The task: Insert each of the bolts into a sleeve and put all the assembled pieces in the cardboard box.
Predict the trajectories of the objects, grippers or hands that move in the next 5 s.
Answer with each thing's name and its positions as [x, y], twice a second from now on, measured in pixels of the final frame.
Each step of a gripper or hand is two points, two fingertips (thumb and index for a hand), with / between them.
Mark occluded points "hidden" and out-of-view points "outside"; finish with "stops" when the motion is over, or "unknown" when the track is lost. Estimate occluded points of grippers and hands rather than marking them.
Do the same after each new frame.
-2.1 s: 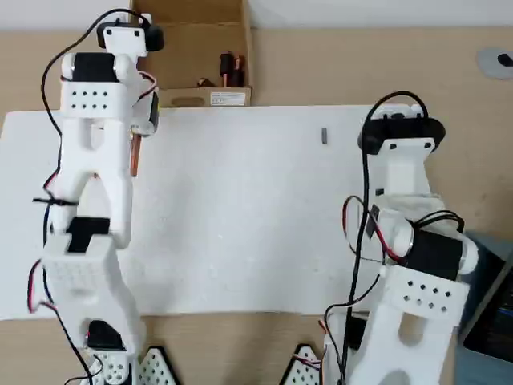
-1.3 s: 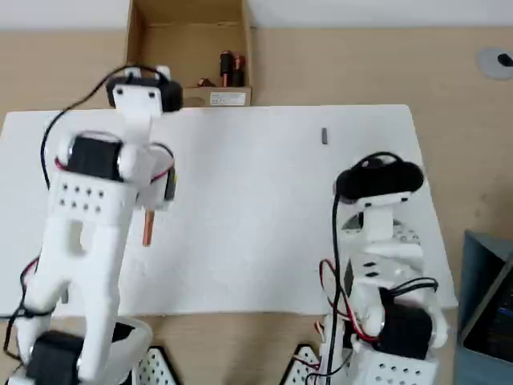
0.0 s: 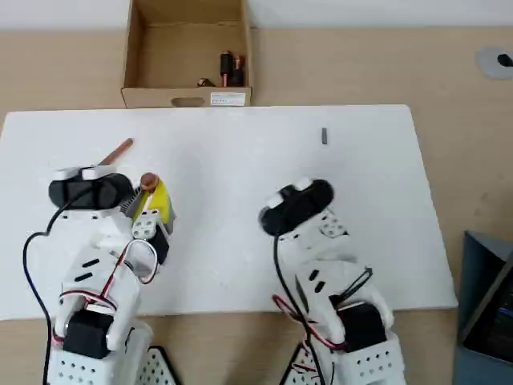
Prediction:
copper bolt: [157, 195] [186, 180] [197, 181] [210, 190] [224, 203] [233, 212] [237, 216] [242, 214] [267, 201] [296, 194] [298, 199]
black sleeve: [289, 197] [252, 205] [244, 210] [240, 214] [240, 217] [240, 219] [240, 220] [244, 218] [261, 208] hidden hidden
left gripper: [144, 184]/[157, 181] [162, 168]/[176, 163] [173, 170]/[188, 164] [190, 179]/[205, 174] [211, 192]/[226, 190] [224, 198]/[240, 200] [218, 191]/[245, 197] [181, 180]/[205, 182] [116, 183]/[130, 182] [121, 209]/[131, 210] [108, 214]/[118, 213]
right gripper: [281, 203]/[297, 193] [246, 211]/[261, 200] [238, 216]/[252, 204] [234, 218]/[248, 205] [234, 218]/[247, 204] [233, 217]/[247, 204] [233, 217]/[247, 204] [237, 216]/[251, 203] [260, 208]/[276, 198] [288, 202]/[305, 194] [290, 205]/[307, 197]

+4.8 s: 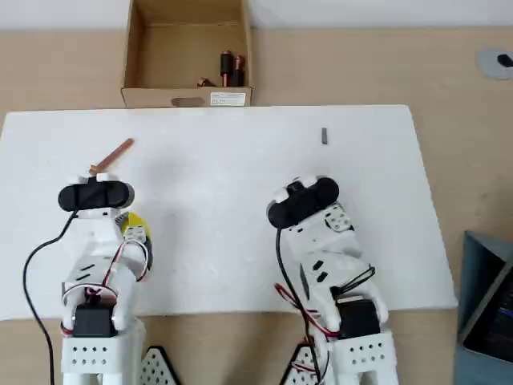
copper bolt: [297, 199] [297, 200] [295, 201] [284, 187] [284, 144] [258, 95] [236, 52] [221, 47] [208, 56] [205, 78] [205, 83]
left gripper: [121, 211]/[131, 213] [105, 215]/[114, 213] [99, 217]/[107, 215] stops
right gripper: [289, 205]/[306, 197] [289, 205]/[306, 197] [287, 206]/[304, 199] [277, 194]/[293, 186] [274, 151]/[292, 144] [250, 100]/[267, 94] [228, 57]/[245, 51] [214, 52]/[230, 45] [201, 58]/[216, 51] [198, 54]/[225, 39] [208, 43]/[238, 28]

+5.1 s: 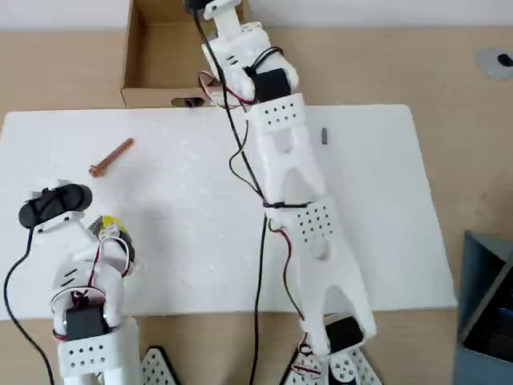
right gripper: [210, 41]/[240, 26] [232, 43]/[257, 31] [275, 38]/[295, 31] [383, 34]/[402, 34] [408, 55]/[426, 58] [391, 78]/[409, 81] [384, 107]/[401, 109] [371, 137]/[388, 139] [350, 168]/[366, 168] [332, 189]/[347, 187] [324, 210]/[338, 207]

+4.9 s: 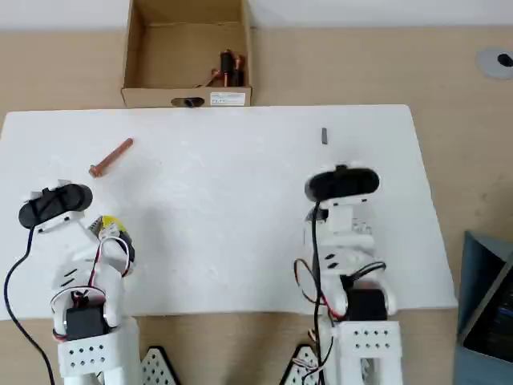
right gripper: [323, 208]/[337, 205] [326, 220]/[340, 217] [326, 223]/[339, 220] stops

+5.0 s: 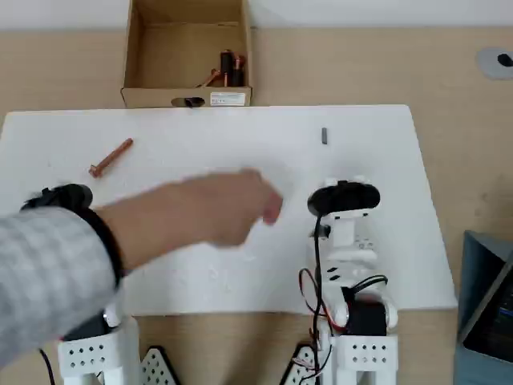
black sleeve: hidden hidden [374, 205] [424, 217] [449, 228] [457, 233] [457, 233] hidden [352, 174] [348, 178] [342, 183]
hand on the right: outside outside outside outside outside outside [506, 282]/[503, 265] [451, 237]/[449, 214] [375, 192]/[366, 167] outside outside

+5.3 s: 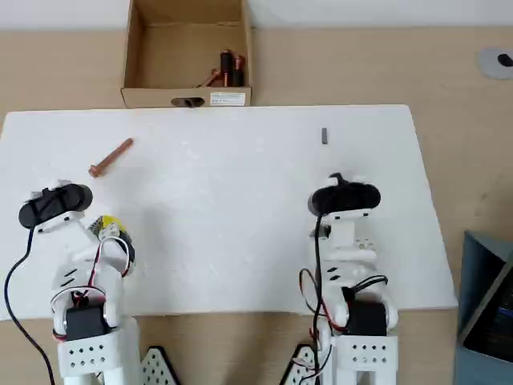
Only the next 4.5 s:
right gripper: [325, 225]/[339, 221] [325, 225]/[339, 221] [324, 227]/[337, 224] [327, 216]/[341, 212] [333, 204]/[348, 199] [339, 193]/[356, 187] [345, 182]/[364, 176] [337, 185]/[369, 175] [331, 188]/[367, 176] [331, 188]/[365, 176]

